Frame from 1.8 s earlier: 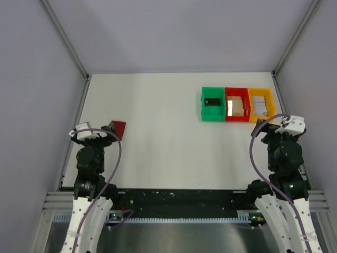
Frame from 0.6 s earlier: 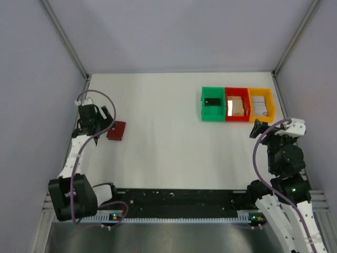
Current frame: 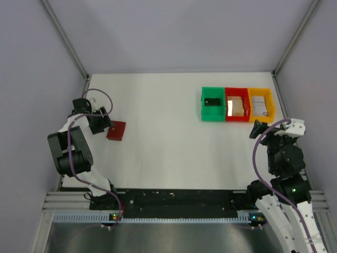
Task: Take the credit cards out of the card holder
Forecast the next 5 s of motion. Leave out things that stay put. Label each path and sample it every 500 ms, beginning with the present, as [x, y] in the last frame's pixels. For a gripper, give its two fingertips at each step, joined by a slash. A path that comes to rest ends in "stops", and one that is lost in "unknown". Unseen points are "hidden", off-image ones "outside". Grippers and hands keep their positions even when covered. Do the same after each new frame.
red card holder: [116, 131] [123, 132] [141, 139] [172, 153] [186, 159] [186, 159] [185, 158] stops
robot's left gripper: [105, 131]/[115, 125] [114, 127]/[116, 126] [137, 135]/[137, 135] [166, 148]/[166, 148] [175, 151]/[183, 147] [176, 152]/[179, 151] [176, 160]/[178, 159] [178, 161]/[180, 161] [181, 147]/[187, 146] [178, 155]/[185, 156] [180, 154]/[186, 155]
robot's right gripper: [256, 119]/[279, 123] [255, 119]/[278, 122] [250, 120]/[273, 121] [219, 129]/[235, 124] [203, 148]/[212, 149] [194, 156]/[200, 159] [188, 157]/[192, 160] [188, 156]/[190, 158] stops

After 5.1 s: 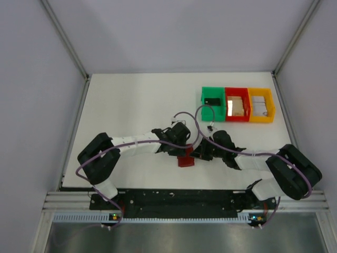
black credit card: hidden hidden hidden hidden hidden hidden hidden hidden [183, 152] [179, 153] [176, 154]
robot's left gripper: [180, 155]/[185, 155] [182, 155]/[182, 155] [168, 155]/[168, 155] [168, 157]/[168, 157] [170, 157]/[170, 157] [170, 157]/[170, 157] [169, 157]/[169, 157] [167, 156]/[167, 156] [164, 156]/[164, 156] [153, 156]/[160, 155] [160, 143]/[166, 141]
robot's right gripper: [191, 155]/[191, 155] [191, 155]/[191, 155] [191, 155]/[193, 155] [183, 151]/[199, 146] [175, 162]/[190, 151] [178, 160]/[193, 149] [177, 159]/[192, 149] [185, 153]/[193, 147] [200, 147]/[202, 146] [200, 154]/[202, 153] [197, 155]/[200, 154]

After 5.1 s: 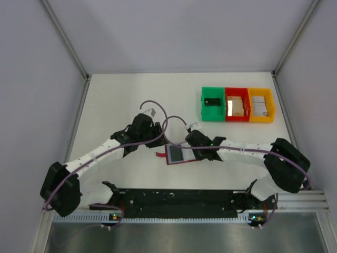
robot's left gripper: [164, 143]/[169, 142] [179, 147]/[181, 146] [185, 142]/[187, 142] [183, 141]/[186, 141] [168, 140]/[173, 139] [167, 151]/[170, 150] [169, 154]/[171, 154] stops
robot's right gripper: [197, 155]/[200, 153] [196, 153]/[199, 152] [190, 148]/[191, 147] [182, 151]/[183, 151] [180, 144]/[181, 144] [180, 148]/[181, 148] [179, 151]/[181, 151] stops

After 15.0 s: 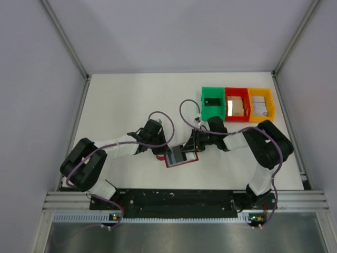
black credit card: [180, 153] [182, 152] [186, 151] [190, 148] [190, 143] [191, 138] [188, 137] [178, 134] [175, 136] [185, 143] [189, 143]
robot's left gripper: [171, 152]/[171, 152] [171, 153]/[171, 153] [171, 152]/[171, 152] [165, 149]/[168, 149] [172, 137]/[186, 149] [185, 137]/[194, 151] [193, 139]/[193, 139] [188, 139]/[188, 139] [174, 137]/[174, 137] [187, 143]/[187, 143] [187, 143]/[187, 143]
robot's right gripper: [182, 150]/[184, 151] [183, 151]/[183, 151] [190, 149]/[190, 149] [193, 145]/[193, 145] [194, 135]/[194, 135] [194, 137]/[194, 137] [195, 135]/[195, 135] [194, 118]/[205, 121] [193, 127]/[200, 117] [191, 140]/[191, 128] [189, 144]/[189, 143]

